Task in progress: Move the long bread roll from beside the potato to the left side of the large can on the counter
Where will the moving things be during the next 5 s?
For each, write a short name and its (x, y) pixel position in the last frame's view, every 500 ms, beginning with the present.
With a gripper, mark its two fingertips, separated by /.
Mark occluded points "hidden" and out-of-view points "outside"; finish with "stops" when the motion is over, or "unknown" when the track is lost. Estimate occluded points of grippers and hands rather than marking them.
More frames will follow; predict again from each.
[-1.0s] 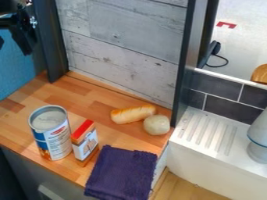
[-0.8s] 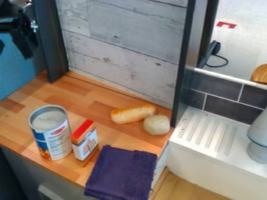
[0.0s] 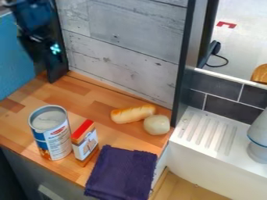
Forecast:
long bread roll: (133, 114) (133, 114) (133, 114) (133, 114) (133, 114) (133, 114) (133, 114) (133, 114) (118, 97) (99, 76) (65, 66)
black robot gripper: (55, 68)/(36, 61) (93, 81)/(81, 69) (112, 93)/(104, 81) (124, 104)/(116, 90) (132, 109)/(126, 94) (133, 113)/(126, 99) (132, 119)/(126, 104) (130, 125)/(125, 110) (115, 110)/(109, 96) (97, 90)/(91, 76) (65, 80)/(58, 68)

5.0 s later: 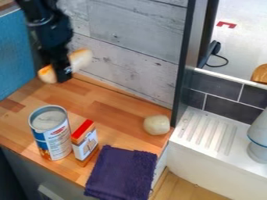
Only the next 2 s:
long bread roll: (65, 66) (27, 82) (14, 104) (17, 114) (19, 117)
black robot gripper: (65, 80)/(58, 68) (26, 95)/(20, 82) (14, 116)/(8, 101) (17, 121)/(7, 108) (21, 117)/(5, 107)

